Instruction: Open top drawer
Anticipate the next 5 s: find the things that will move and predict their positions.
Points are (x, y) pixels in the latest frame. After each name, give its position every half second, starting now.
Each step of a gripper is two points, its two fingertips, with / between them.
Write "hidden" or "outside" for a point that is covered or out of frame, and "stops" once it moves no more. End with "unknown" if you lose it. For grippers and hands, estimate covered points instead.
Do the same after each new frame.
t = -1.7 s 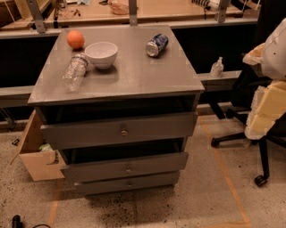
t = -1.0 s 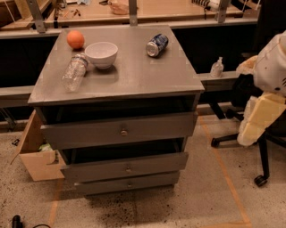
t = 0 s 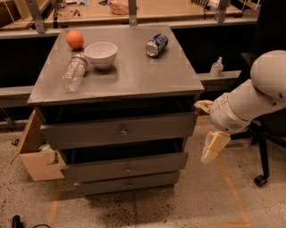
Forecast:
grey wooden drawer: (121, 122) (121, 122) (121, 122) (121, 122) (121, 122) (121, 122) (121, 122) (121, 122) (121, 126) (121, 129) (121, 130)
white gripper with yellow fingers: (195, 105)/(204, 161) (190, 103)/(199, 158) (181, 103)/(191, 156) (170, 105)/(182, 154) (163, 105)/(176, 151) (160, 104)/(173, 149) (160, 108)/(168, 144) (159, 111)/(163, 137) (160, 119)/(164, 136) (162, 126)/(165, 138) (164, 127)/(166, 135)

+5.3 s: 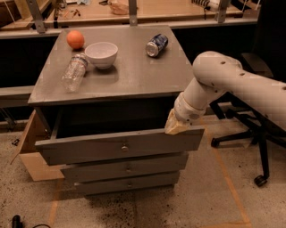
grey wooden drawer: (121, 130) (121, 130) (121, 130) (121, 130) (121, 130) (121, 130) (121, 130) (121, 131) (121, 134) (121, 138) (121, 142)
white gripper with yellow fingers: (166, 129)/(167, 133) (166, 110)/(174, 142) (165, 107)/(172, 135) (164, 112)/(166, 121) (162, 114)/(163, 117) (159, 118)/(160, 121) (156, 121)/(157, 124) (155, 126)/(156, 129) (155, 132)/(157, 134) (157, 139)/(158, 142) (158, 147)/(160, 150)

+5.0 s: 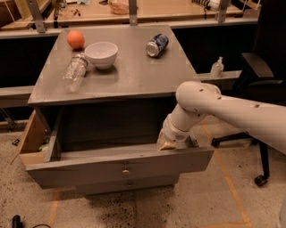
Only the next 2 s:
grey wooden drawer: (121, 142) (121, 148) (121, 154) stops
white gripper with yellow fingers: (158, 147)/(160, 150) (160, 157)/(162, 161) (161, 168)/(163, 171) (164, 167)/(166, 170) (172, 156)/(174, 159)

